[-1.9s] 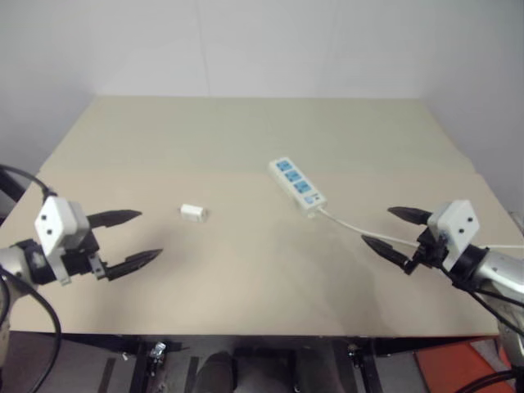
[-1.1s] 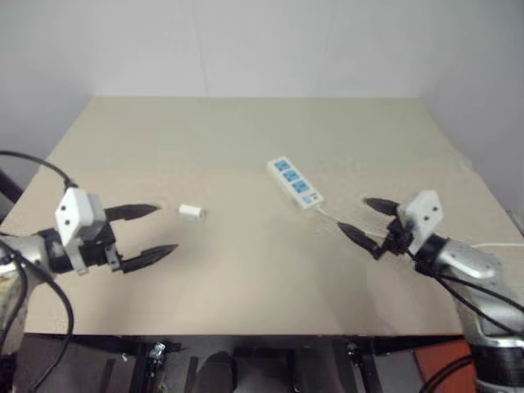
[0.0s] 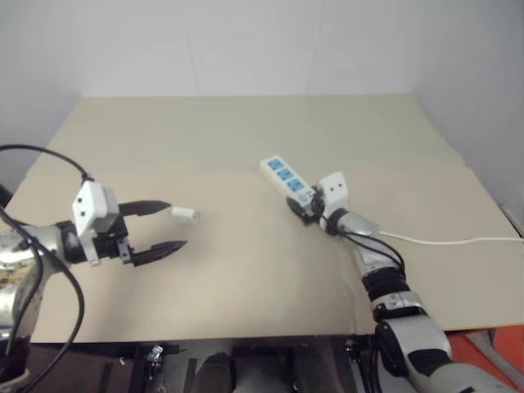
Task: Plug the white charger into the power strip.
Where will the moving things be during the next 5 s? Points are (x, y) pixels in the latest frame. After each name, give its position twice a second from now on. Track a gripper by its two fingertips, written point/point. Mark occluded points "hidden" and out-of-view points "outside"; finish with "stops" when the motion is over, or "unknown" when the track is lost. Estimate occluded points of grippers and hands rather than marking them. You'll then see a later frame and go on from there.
white power strip with blue sockets: (289, 183) (289, 183) (288, 183) (280, 192) (268, 239) (262, 254) (258, 254) (255, 255) (253, 254) (251, 253) (250, 260)
white charger: (184, 215) (184, 215) (183, 216) (183, 216) (183, 216) hidden hidden hidden hidden hidden (255, 160)
left gripper: (172, 205)/(187, 242) (172, 205)/(187, 242) (171, 205)/(187, 242) (167, 194)/(182, 233) (171, 162)/(182, 199) (180, 162)/(187, 194) (186, 181)/(186, 210) (191, 201)/(185, 226) (190, 209)/(185, 227) (190, 208)/(187, 223) (252, 163)/(250, 178)
right gripper: (309, 187)/(287, 198) (309, 192)/(287, 203) (309, 192)/(287, 201) (305, 198)/(283, 211) (298, 231)/(286, 258) (292, 241)/(283, 273) (289, 242)/(280, 275) (286, 244)/(276, 276) (284, 244)/(273, 276) (283, 243)/(272, 275) (282, 247)/(272, 280)

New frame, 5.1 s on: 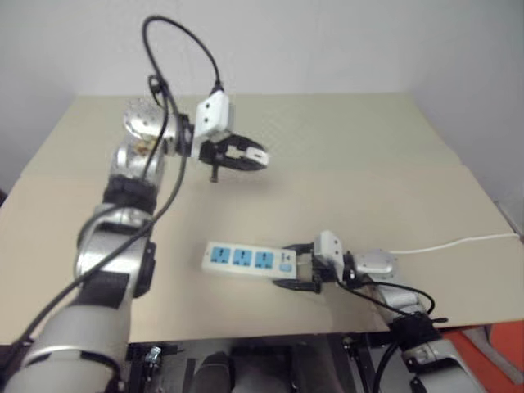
white charger: (255, 160) (264, 190) (260, 218) (257, 234) (258, 242) (261, 248) (263, 253) (258, 257) (253, 260) (259, 260) (264, 261)
left gripper: (268, 152)/(265, 167) (279, 179)/(279, 196) (274, 205)/(274, 220) (269, 221)/(269, 235) (270, 229)/(271, 244) (273, 235)/(273, 249) (275, 241)/(275, 254) (268, 245)/(269, 259) (255, 251)/(256, 270) (247, 236)/(249, 269) (227, 204)/(227, 242)
right gripper: (282, 248)/(272, 282) (274, 246)/(266, 278) (274, 246)/(267, 278) (274, 246)/(268, 279) (275, 246)/(268, 279) (276, 246)/(269, 279) (277, 246)/(269, 279) (273, 248)/(267, 281) (269, 249)/(263, 282) (274, 248)/(268, 282) (278, 250)/(273, 286)

